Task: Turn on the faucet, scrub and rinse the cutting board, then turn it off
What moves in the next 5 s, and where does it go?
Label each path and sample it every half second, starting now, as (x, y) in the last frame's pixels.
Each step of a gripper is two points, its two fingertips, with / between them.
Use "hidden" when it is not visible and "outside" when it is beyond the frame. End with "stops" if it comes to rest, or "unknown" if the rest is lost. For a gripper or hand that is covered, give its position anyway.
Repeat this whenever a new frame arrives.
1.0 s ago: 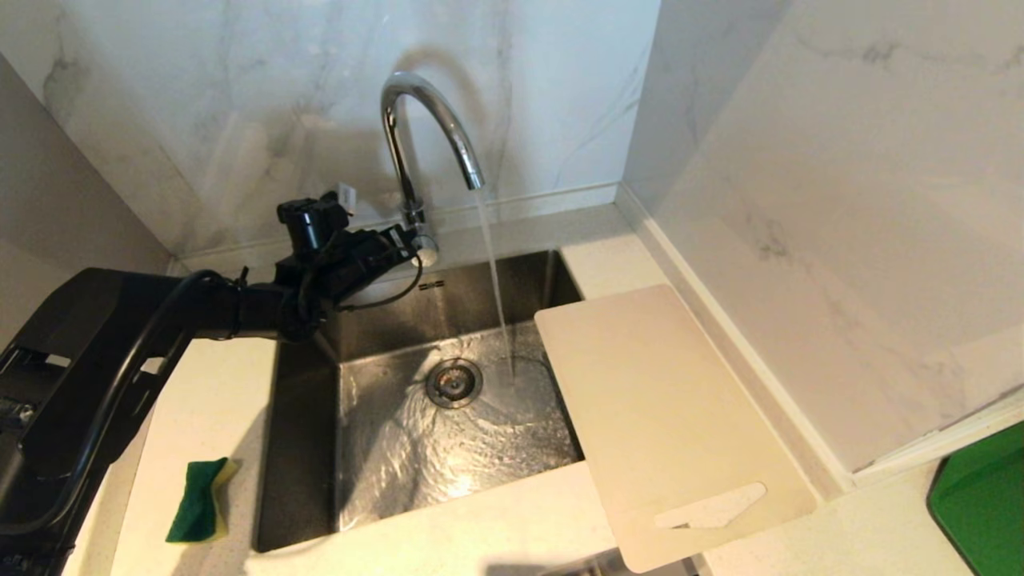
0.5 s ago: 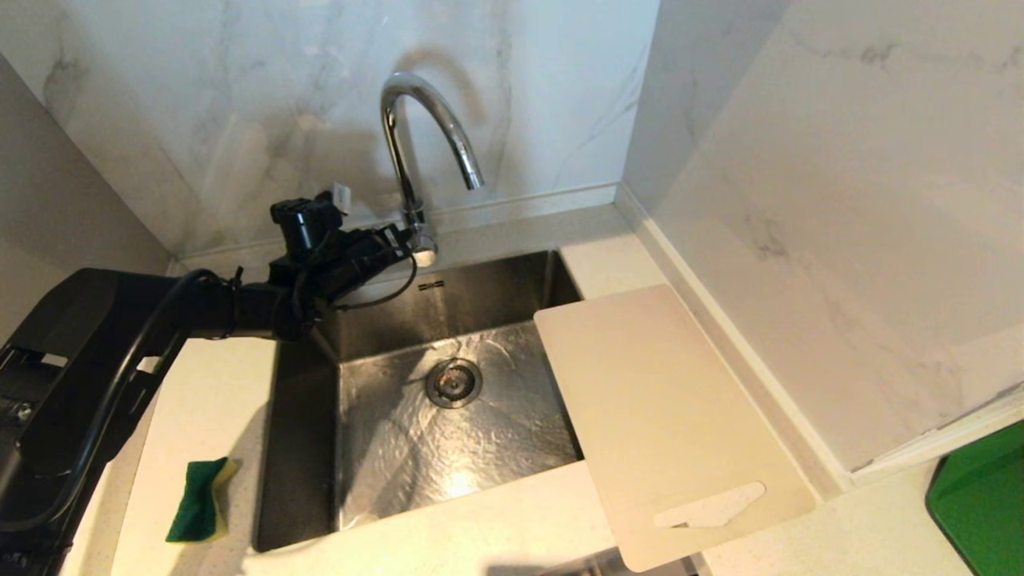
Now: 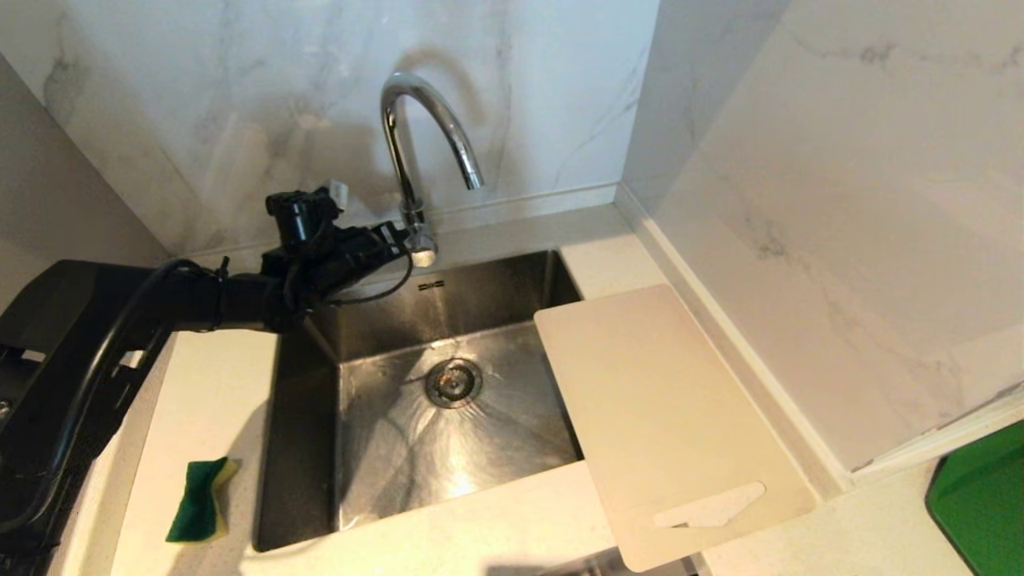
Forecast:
robot's left gripper: (390, 239)/(391, 238) (391, 222)/(392, 222) (338, 212)/(339, 211) (185, 176)/(186, 176) outside outside outside outside outside outside outside

